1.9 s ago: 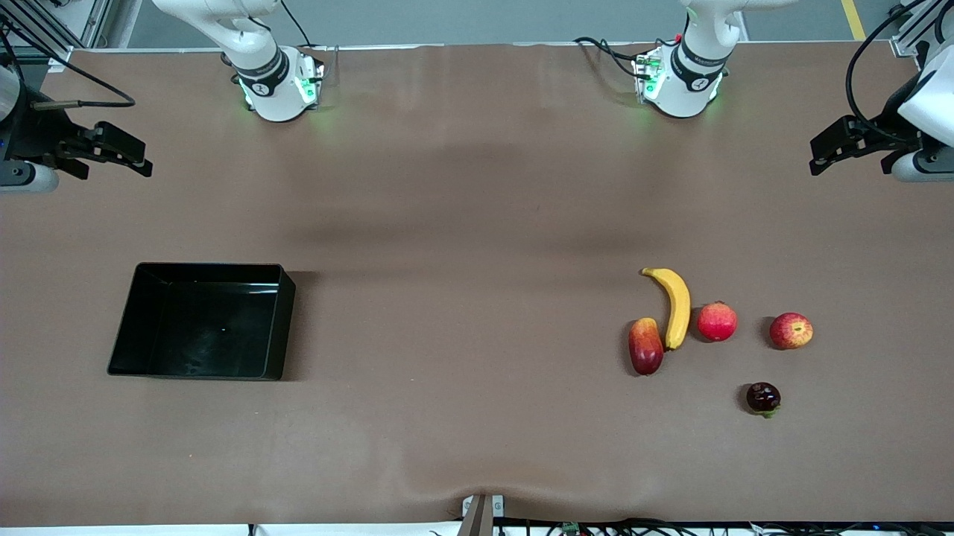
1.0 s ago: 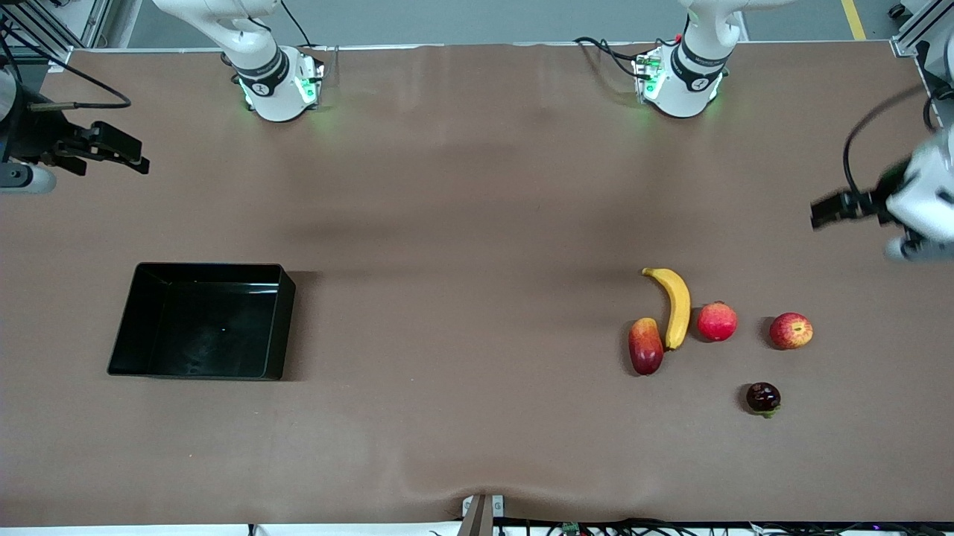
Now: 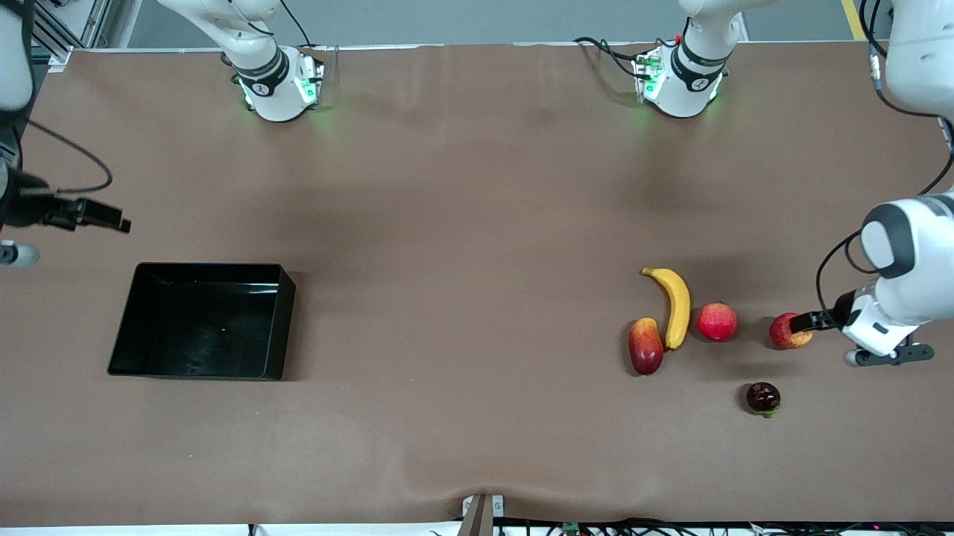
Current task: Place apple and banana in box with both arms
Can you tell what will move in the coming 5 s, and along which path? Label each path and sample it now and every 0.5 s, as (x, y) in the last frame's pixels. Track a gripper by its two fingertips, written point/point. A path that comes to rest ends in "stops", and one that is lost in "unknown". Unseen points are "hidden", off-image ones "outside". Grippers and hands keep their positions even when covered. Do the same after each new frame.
black box: (203, 322) (203, 322) (203, 322) (203, 320) (204, 318) (218, 312) (316, 286) (413, 260) (479, 245) (520, 241) (537, 246)
red-yellow apple: (792, 331) (797, 331) (803, 332) (806, 317) (808, 290) (803, 265) (757, 255) (711, 246) (672, 234) (632, 231) (599, 240)
robot's left gripper: (795, 329)/(837, 324) (777, 334)/(816, 329) (780, 334)/(811, 332) (814, 314)/(852, 314) (826, 274)/(868, 273) (783, 266)/(824, 263) (738, 261)/(777, 256) (694, 251)/(731, 242) (653, 238)/(690, 227) (620, 234)/(656, 222) (578, 248)/(609, 237)
robot's right gripper: (75, 226)/(126, 228) (86, 282)/(130, 284) (106, 300)/(146, 301) (125, 300)/(162, 300) (149, 301)/(157, 301) (139, 298)/(141, 298) (204, 292)/(205, 292) (334, 259)/(335, 259) (404, 228)/(406, 228) (453, 228)/(454, 227) (458, 231)/(470, 231)

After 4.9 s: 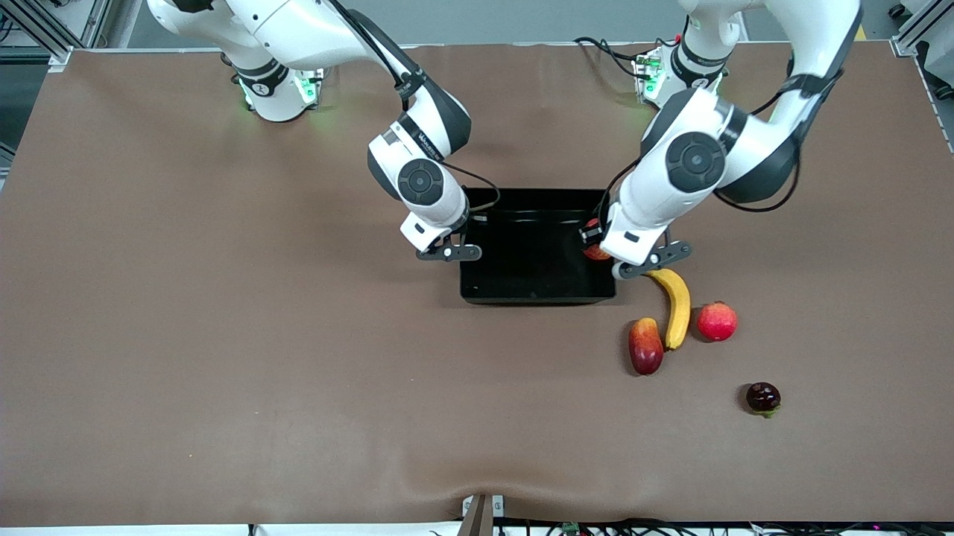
red-yellow apple: (599, 240) hidden hidden hidden hidden (566, 247) (566, 247) (566, 247) (566, 247) (566, 247) hidden
yellow banana: (674, 304) (674, 304) (674, 304) (674, 304) (674, 304) (674, 304) (674, 304) (676, 303) (679, 301) (648, 280) (557, 251)
robot's left gripper: (583, 245)/(615, 234) (570, 249)/(599, 237) (555, 253)/(582, 242) (550, 256)/(584, 244) (577, 268)/(618, 250) (683, 297)/(726, 281) (672, 300)/(708, 287) (669, 297)/(694, 288) (674, 292)/(690, 286) (645, 267)/(664, 261) (545, 233)/(562, 225)
robot's right gripper: (462, 229)/(466, 229) (449, 230)/(480, 231) (447, 235)/(486, 235) (433, 248)/(475, 245) (336, 270)/(379, 260) (223, 269)/(268, 257) (118, 244)/(173, 236) (43, 185)/(103, 176) (20, 174)/(86, 167) (22, 187)/(87, 180) (39, 198)/(101, 192)

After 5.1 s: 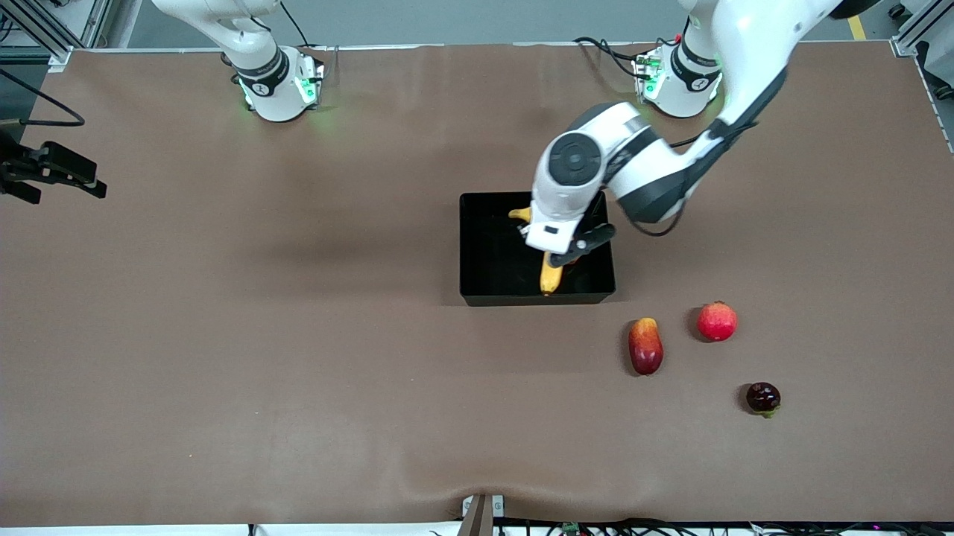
yellow banana: (543, 247) (521, 250) (510, 255) stops
robot's left gripper: (538, 234)/(554, 225) (508, 236)/(521, 225) (504, 246)/(517, 235) (493, 267)/(522, 242) (561, 278)/(602, 251) (668, 281)/(717, 255) (737, 255)/(794, 242) (787, 204)/(847, 196) (790, 184)/(851, 179) (796, 169)/(857, 165) (813, 152)/(876, 147)
robot's right gripper: (41, 197)/(102, 192) (54, 192)/(112, 187) (59, 189)/(117, 183) (56, 190)/(115, 185) (56, 191)/(115, 186) (55, 193)/(114, 187) (48, 203)/(110, 198) (52, 200)/(113, 194) (60, 197)/(121, 191) stops

